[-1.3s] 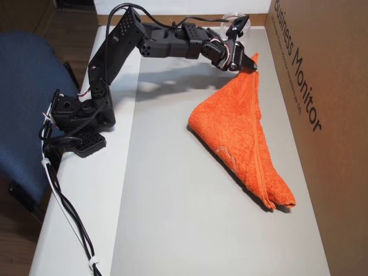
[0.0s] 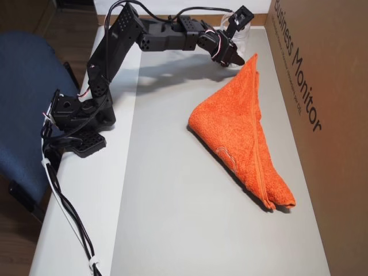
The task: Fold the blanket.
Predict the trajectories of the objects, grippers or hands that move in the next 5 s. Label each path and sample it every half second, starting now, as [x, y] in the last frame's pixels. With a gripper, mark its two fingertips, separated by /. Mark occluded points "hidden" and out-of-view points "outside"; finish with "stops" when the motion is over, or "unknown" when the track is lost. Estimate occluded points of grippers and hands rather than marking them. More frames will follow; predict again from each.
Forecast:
black robot gripper: [243, 64]/[244, 63] [244, 57]/[245, 54] [247, 46]/[247, 44] [247, 43]/[247, 41] [244, 46]/[244, 43] [234, 56]/[235, 52] [214, 63]/[216, 59] [191, 73]/[193, 70] [180, 83]/[182, 80] [175, 94]/[177, 91] [171, 105]/[172, 102]

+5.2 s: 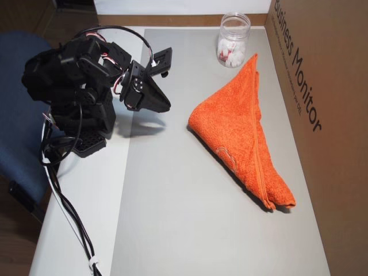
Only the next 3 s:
black robot gripper: [169, 110]/[170, 107] [169, 114]/[171, 111] [168, 121]/[169, 118] [159, 128]/[160, 125] [154, 130]/[156, 128] [150, 133]/[152, 130] [147, 134]/[149, 131]

